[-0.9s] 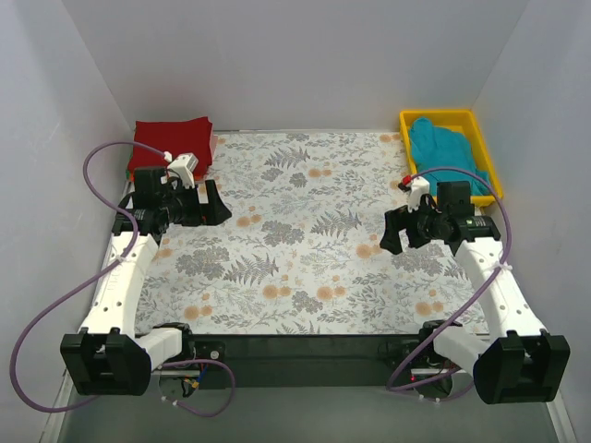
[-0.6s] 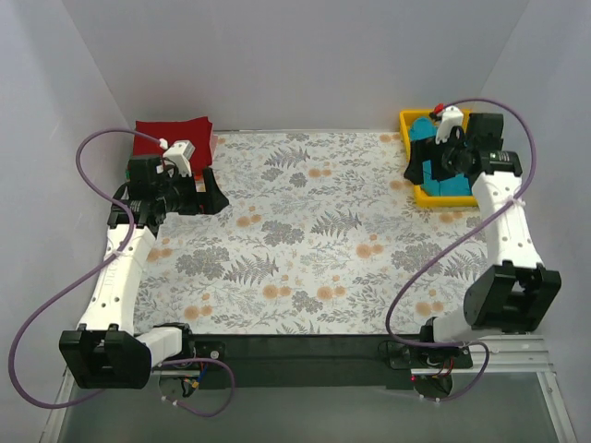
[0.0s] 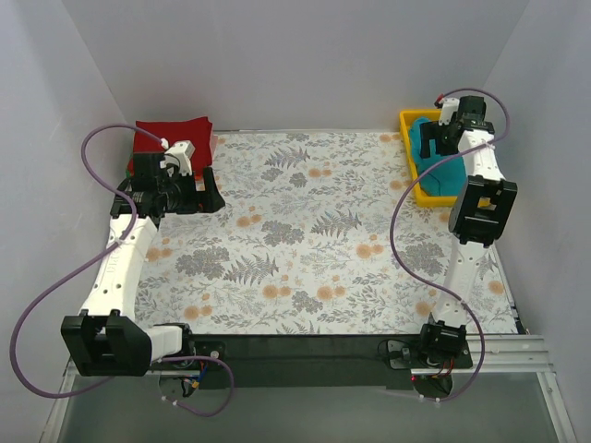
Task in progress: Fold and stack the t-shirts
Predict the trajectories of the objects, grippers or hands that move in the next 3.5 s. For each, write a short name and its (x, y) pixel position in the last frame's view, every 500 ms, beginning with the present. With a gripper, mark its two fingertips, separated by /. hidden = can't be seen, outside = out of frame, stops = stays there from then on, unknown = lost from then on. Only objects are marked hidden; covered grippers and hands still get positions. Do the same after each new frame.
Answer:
teal t-shirt: (445, 160) (445, 160) (443, 160) (446, 131) (379, 155) (326, 227) (314, 243) (314, 243)
robot's left gripper: (208, 211)/(228, 191) (208, 211)/(228, 191) (208, 212)/(229, 191) (212, 207)/(232, 186) (213, 198)/(233, 180) (232, 233)/(248, 231) (265, 278)/(276, 290) (268, 281)/(276, 292)
robot's right gripper: (423, 153)/(449, 149) (418, 169)/(443, 166) (434, 169)/(434, 169) (458, 98)/(458, 98) (368, 148)/(377, 141) (364, 242)/(377, 226) (376, 272)/(382, 259) (372, 266)/(374, 256)

